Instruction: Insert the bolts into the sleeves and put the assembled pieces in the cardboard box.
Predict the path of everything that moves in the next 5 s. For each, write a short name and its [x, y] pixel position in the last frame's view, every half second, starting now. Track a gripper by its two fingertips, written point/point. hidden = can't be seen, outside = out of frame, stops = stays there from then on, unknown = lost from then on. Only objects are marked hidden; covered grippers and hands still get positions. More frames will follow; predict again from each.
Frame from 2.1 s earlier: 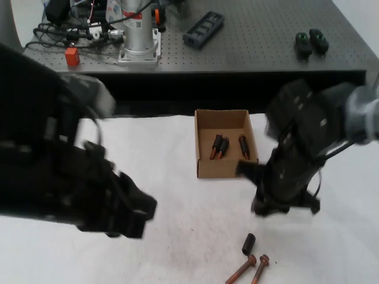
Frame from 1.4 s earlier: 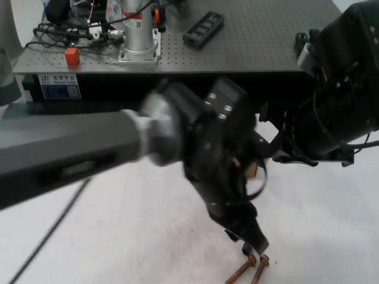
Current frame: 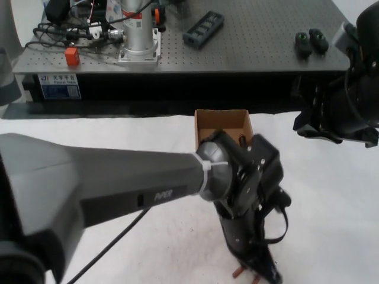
copper bolt: [246, 266] [239, 144] [229, 67] [233, 45] [231, 41] [230, 37] [231, 54] [236, 86] [232, 146] [237, 147] [237, 147]
black sleeve: hidden hidden [238, 130] [231, 124] [229, 98] [229, 69] [232, 67] [236, 84] [232, 141] [236, 143] [236, 143]
left gripper: [256, 266]/[246, 259] [246, 139]/[237, 133] [238, 57]/[230, 50] [242, 35]/[233, 31] [240, 32]/[231, 28] [239, 25]/[230, 22] [227, 58]/[219, 45] [210, 119]/[200, 90] [201, 141]/[196, 108] [199, 138]/[194, 106] [192, 127]/[182, 102]
right gripper: [302, 133]/[296, 126] [274, 131]/[272, 123] [233, 138]/[238, 128] [225, 134]/[231, 124] [223, 108]/[229, 97] [222, 80]/[228, 68] [228, 75]/[229, 67] [239, 88]/[232, 83] [237, 142]/[227, 140] [254, 129]/[235, 124] [285, 170]/[260, 163]

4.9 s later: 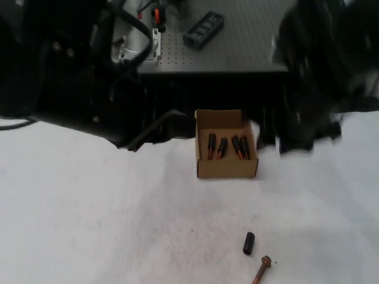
copper bolt: [261, 271] [261, 271] [261, 271] [261, 272] [294, 239] [336, 197] [370, 172] [373, 168] [368, 161] [338, 129] [295, 83]
black sleeve: [249, 244] [249, 244] [249, 244] [249, 244] [249, 244] [249, 244] [249, 244] [250, 246] [249, 249] [249, 209] [251, 139]
left gripper: [194, 127]/[185, 99] [181, 128]/[171, 111] [177, 133]/[167, 118] [177, 134]/[167, 120] [202, 169]/[182, 150] [233, 213]/[200, 189] [256, 244]/[219, 214] [261, 255]/[235, 234] [257, 259]/[242, 247] [256, 217]/[245, 208] [260, 148]/[249, 137]
right gripper: [285, 149]/[261, 144] [284, 252]/[260, 239] [276, 278]/[255, 266] [268, 278]/[255, 272] [299, 244]/[289, 237] [341, 200]/[330, 191] [375, 175]/[364, 164] [378, 170]/[367, 159] [372, 164]/[361, 154] [340, 130]/[334, 126] [293, 77]/[296, 83]

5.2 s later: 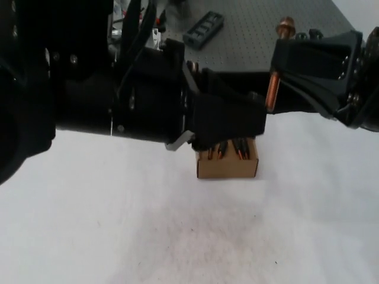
copper bolt: [278, 64] [266, 67] [266, 66] [265, 71] [261, 75] [248, 79] [234, 82] [222, 87] [215, 107] [211, 145] [204, 149]
black sleeve: [252, 111] [255, 135] [253, 131] [253, 130] [250, 125] [241, 108] [232, 90] [227, 79] hidden [212, 140] [205, 146]
left gripper: [262, 120]/[251, 109] [265, 143]/[252, 131] [262, 139]/[250, 127] [262, 138]/[250, 126] [260, 133]/[248, 122] [250, 115]/[239, 106] [240, 97]/[229, 89] [230, 87]/[219, 82] [221, 104]/[210, 101] [217, 141]/[207, 138] [210, 93]/[195, 90]
right gripper: [274, 56]/[281, 66] [262, 57]/[268, 69] [262, 56]/[268, 67] [261, 60]/[267, 73] [263, 62]/[268, 76] [277, 53]/[280, 72] [291, 44]/[291, 68] [320, 32]/[321, 59] [348, 29]/[354, 56] [340, 47]/[349, 71] [338, 50]/[348, 73]

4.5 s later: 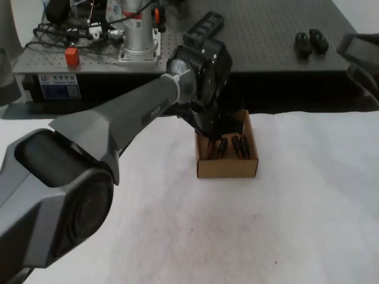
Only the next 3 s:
copper bolt: [211, 145] [204, 149] stops
black sleeve: [212, 140] [205, 146] stops
left gripper: [217, 141]/[207, 138] [210, 93]/[195, 90] [195, 79]/[182, 73] [155, 155]/[140, 136] [109, 250]/[91, 217] [87, 271]/[74, 236] [76, 282]/[62, 263]
right gripper: [340, 47]/[349, 71] [338, 50]/[348, 73] [299, 90]/[306, 86] [293, 144]/[304, 134] [297, 200]/[315, 190] [299, 221]/[319, 214] [302, 250]/[322, 242]

